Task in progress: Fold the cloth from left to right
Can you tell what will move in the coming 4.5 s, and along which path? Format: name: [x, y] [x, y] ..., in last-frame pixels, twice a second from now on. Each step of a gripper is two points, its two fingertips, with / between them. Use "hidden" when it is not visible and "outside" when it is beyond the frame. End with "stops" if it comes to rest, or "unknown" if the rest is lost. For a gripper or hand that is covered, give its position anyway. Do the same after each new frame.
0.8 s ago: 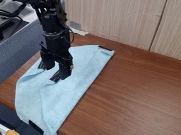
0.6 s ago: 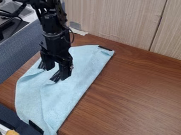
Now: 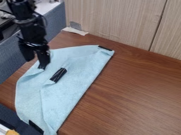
light blue cloth with black tape: [59, 82] [58, 82] [56, 82] [58, 82] [61, 84] [64, 85] [65, 86] [66, 88] [64, 88] [64, 88]
black robot gripper: [30, 60]/[43, 66] [20, 68]/[33, 73] [22, 73]/[30, 76] [31, 75]/[36, 78] [45, 76]/[50, 80] [56, 78]/[61, 82] [57, 86]/[63, 90] [57, 91]/[65, 98] [53, 86]/[67, 96] [50, 76]/[64, 87]

